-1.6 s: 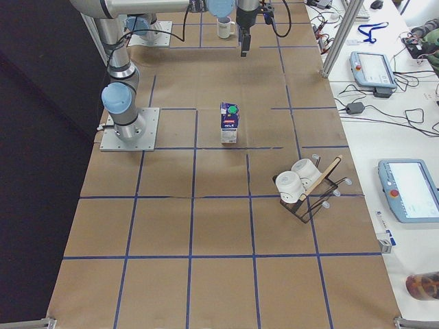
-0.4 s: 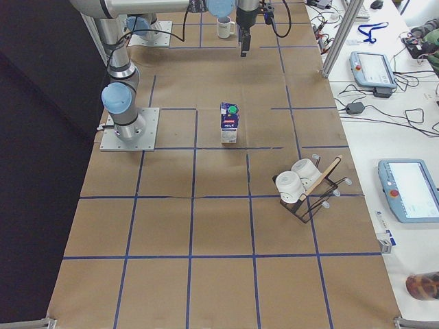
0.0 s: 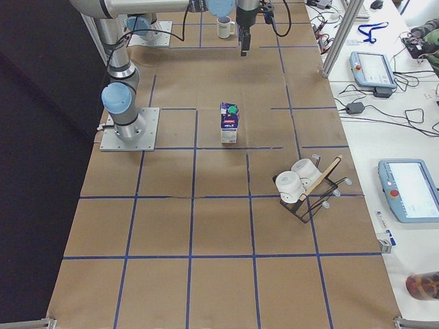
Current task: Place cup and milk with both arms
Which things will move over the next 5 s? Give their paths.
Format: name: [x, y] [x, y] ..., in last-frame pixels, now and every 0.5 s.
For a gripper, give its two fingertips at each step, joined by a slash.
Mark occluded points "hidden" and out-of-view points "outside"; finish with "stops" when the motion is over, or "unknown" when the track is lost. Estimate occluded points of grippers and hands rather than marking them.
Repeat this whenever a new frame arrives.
white mug: [224, 28] [224, 28] [224, 28] [224, 28] [224, 28] [224, 28] [224, 28] hidden hidden hidden [273, 51]
robot's left gripper: outside outside/[228, 0] outside/[228, 6] [228, 1]/[227, 9] [229, 7]/[228, 15] [227, 13]/[226, 20] [223, 17]/[223, 22] [225, 19]/[225, 19] [244, 16]/[244, 16] [264, 28]/[264, 28] [272, 43]/[272, 43]

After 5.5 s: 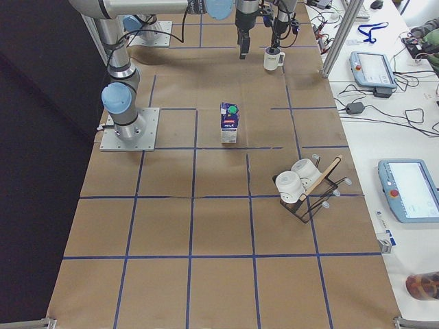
robot's left gripper: [270, 50]/[270, 50] [269, 52]/[270, 52] [269, 52]/[269, 54] [267, 41]/[268, 47] [255, 10]/[255, 20] outside/[228, 3] outside stops
robot's right gripper: [240, 45]/[242, 58] [240, 47]/[243, 61] [241, 49]/[243, 62] [242, 57]/[245, 71] [239, 79]/[242, 95] [238, 90]/[240, 106] [235, 100]/[237, 115] [230, 104]/[232, 119] [228, 107]/[229, 122] [231, 109]/[232, 120] [233, 109]/[234, 118]

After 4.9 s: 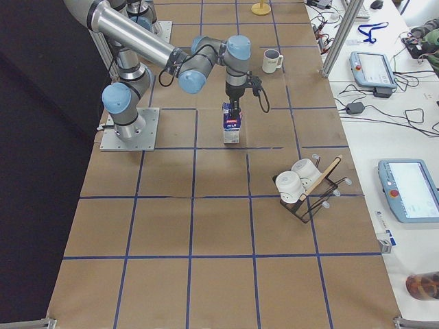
blue and white milk carton: [232, 123] [240, 115] [250, 103] [263, 84] [276, 64] stops
robot's right gripper: [233, 110]/[233, 119] [240, 103]/[241, 112] [250, 88]/[251, 97] [268, 65]/[270, 73] [278, 50]/[280, 57] [277, 51]/[279, 57] [277, 51]/[279, 58] [277, 44]/[280, 55] [264, 39]/[268, 51] [241, 47]/[243, 60] [232, 50]/[232, 63]

